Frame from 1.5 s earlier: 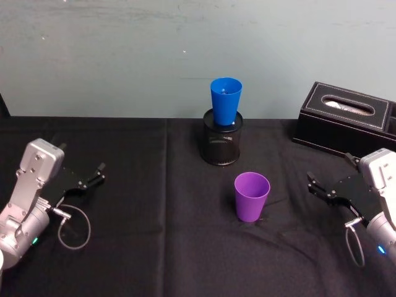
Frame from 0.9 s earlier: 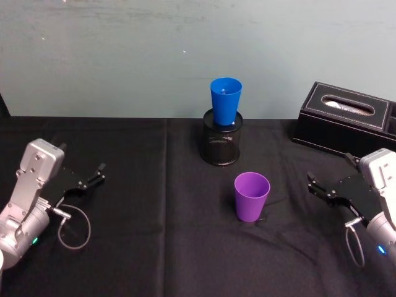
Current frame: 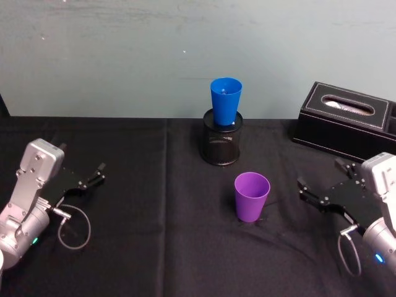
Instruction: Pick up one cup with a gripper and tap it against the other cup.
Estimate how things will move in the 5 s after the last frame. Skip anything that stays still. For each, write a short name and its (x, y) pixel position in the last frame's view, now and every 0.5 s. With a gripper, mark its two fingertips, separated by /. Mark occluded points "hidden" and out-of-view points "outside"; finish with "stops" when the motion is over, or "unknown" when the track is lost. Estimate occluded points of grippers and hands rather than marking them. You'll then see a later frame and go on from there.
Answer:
robot's right gripper: (301, 183)/(335, 164) (285, 195)/(319, 174) (272, 202)/(306, 179) (262, 203)/(295, 179) (251, 207)/(283, 183) (249, 209)/(280, 186) (244, 210)/(274, 187) (239, 203)/(267, 181) (234, 203)/(263, 181) (236, 201)/(260, 182) (238, 200)/(259, 183)

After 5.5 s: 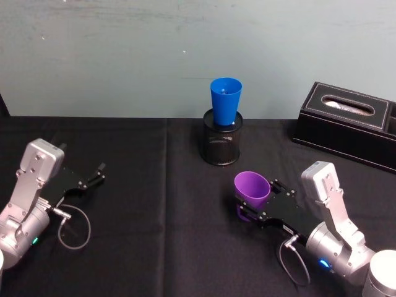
purple plastic cup: (251, 195) (251, 195) (255, 184) (259, 177) (263, 171) (258, 171) (256, 161) (257, 147) (256, 131) (252, 121) (247, 113)
robot's right gripper: (238, 199)/(259, 183) (238, 199)/(259, 183) (241, 187)/(263, 172) (248, 174)/(272, 159) (249, 173)/(273, 158) (243, 175)/(266, 160) (241, 166)/(264, 151) (243, 151)/(266, 137) (243, 132)/(266, 120) (238, 122)/(260, 110) (233, 115)/(256, 102)

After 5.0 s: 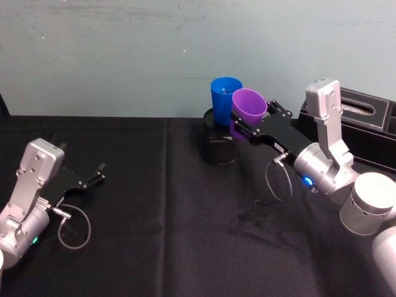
purple plastic cup: (247, 113) (244, 110) (242, 107) (240, 106) (243, 110) (244, 117) (246, 128) (254, 139) (259, 156) (264, 170) (265, 175)
robot's right gripper: (233, 115)/(256, 102) (230, 112)/(253, 99) (227, 110)/(249, 97) (227, 107)/(248, 94) (231, 113)/(253, 100) (231, 119)/(253, 105) (232, 131)/(254, 116) (239, 142)/(262, 127) (244, 159)/(267, 144) (250, 173)/(272, 158) (250, 179)/(272, 164)

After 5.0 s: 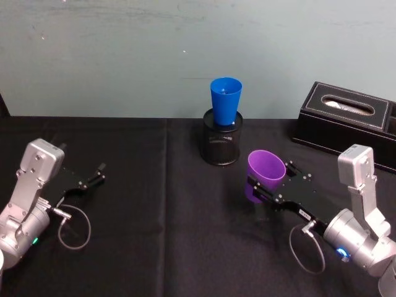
purple plastic cup: (265, 175) (262, 182) (260, 188) (258, 194) (257, 194) (258, 194) (258, 194) (258, 194) (257, 195) stops
robot's right gripper: (250, 179)/(272, 164) (247, 186)/(269, 171) (246, 193)/(267, 178) (245, 197)/(265, 182) (244, 198)/(264, 182) (245, 197)/(265, 182) (245, 197)/(265, 182) (245, 197)/(265, 182) (243, 199)/(267, 181) (242, 200)/(269, 180) (243, 195)/(271, 175)

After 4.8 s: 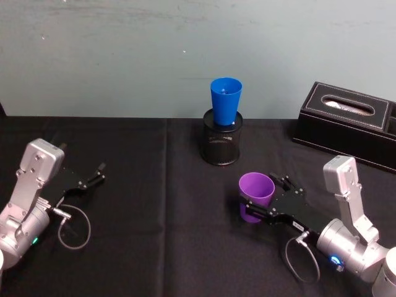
robot's right gripper: (242, 199)/(270, 178) (244, 190)/(272, 170) (247, 181)/(276, 161) (247, 181)/(276, 161) (248, 180)/(278, 161) (263, 170)/(295, 154) (279, 162)/(313, 152) (283, 164)/(318, 154) (284, 171)/(318, 162) (282, 181)/(315, 172) (280, 185)/(313, 176)

